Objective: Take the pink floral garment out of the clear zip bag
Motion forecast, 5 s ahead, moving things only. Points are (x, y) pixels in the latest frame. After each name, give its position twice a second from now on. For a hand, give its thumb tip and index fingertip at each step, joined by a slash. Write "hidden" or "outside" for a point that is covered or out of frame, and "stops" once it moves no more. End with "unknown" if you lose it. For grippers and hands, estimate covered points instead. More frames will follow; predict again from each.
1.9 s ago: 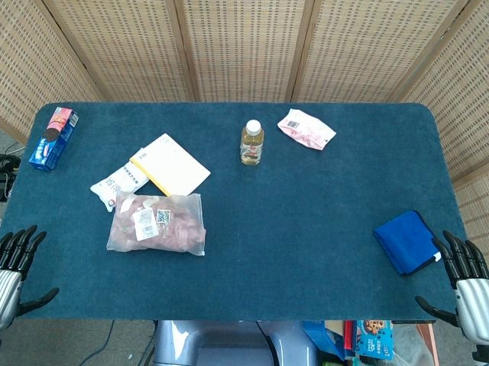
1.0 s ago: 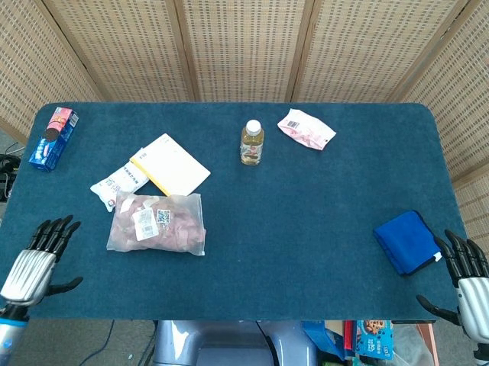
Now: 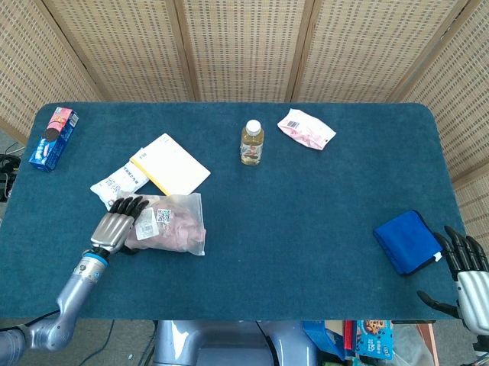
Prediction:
clear zip bag: (158, 223) (167, 224) (186, 220) (229, 223) (252, 222) (259, 223) (263, 227) (266, 231) (258, 234) (254, 233) (247, 238)
pink floral garment: (160, 226) (171, 226) (191, 224) (236, 227) (259, 226) (266, 227) (270, 230) (270, 233) (263, 236) (259, 235) (253, 240)
left robot hand: (139, 249)/(148, 201) (142, 242)/(144, 212) (157, 239)/(160, 204) (196, 239)/(204, 203) (216, 237)/(225, 202) (225, 235)/(235, 202) (228, 236)/(241, 204) (231, 237)/(244, 204) (227, 235)/(241, 203) (222, 234)/(237, 202) (212, 239)/(229, 202)
right robot hand: (417, 292)/(434, 233) (410, 295)/(423, 236) (404, 286)/(413, 224) (357, 258)/(355, 207) (323, 244)/(316, 200) (299, 248)/(291, 204) (295, 255)/(287, 209) (296, 256)/(287, 220) (289, 260)/(278, 226) (287, 261)/(277, 229) (284, 267)/(278, 237)

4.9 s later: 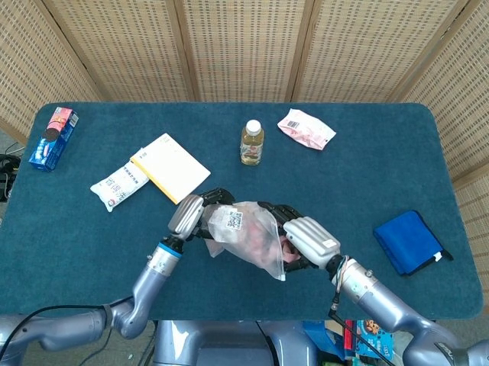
clear zip bag: (246, 236) (253, 243) (257, 249) (257, 250) (257, 250) (259, 250) (259, 249) (259, 249) (257, 245) (211, 207) (140, 181)
pink floral garment: (252, 239) (256, 245) (259, 250) (258, 252) (258, 252) (260, 251) (261, 251) (261, 251) (261, 246) (264, 216) (284, 221)
left robot hand: (215, 237)/(233, 203) (203, 246)/(213, 201) (192, 249)/(203, 201) (191, 239)/(212, 207) (211, 228)/(222, 209) (216, 227)/(224, 214) (218, 225)/(222, 217) (219, 224)/(221, 219) (214, 221)/(215, 216) (160, 188)/(162, 182) (84, 165)/(84, 160)
right robot hand: (282, 268)/(276, 236) (293, 264)/(288, 239) (301, 262)/(296, 242) (301, 266)/(298, 246) (302, 266)/(299, 246) (304, 265)/(301, 246) (304, 264)/(301, 246) (304, 262)/(302, 246) (303, 259)/(300, 243) (325, 239)/(322, 226) (349, 230)/(348, 218)

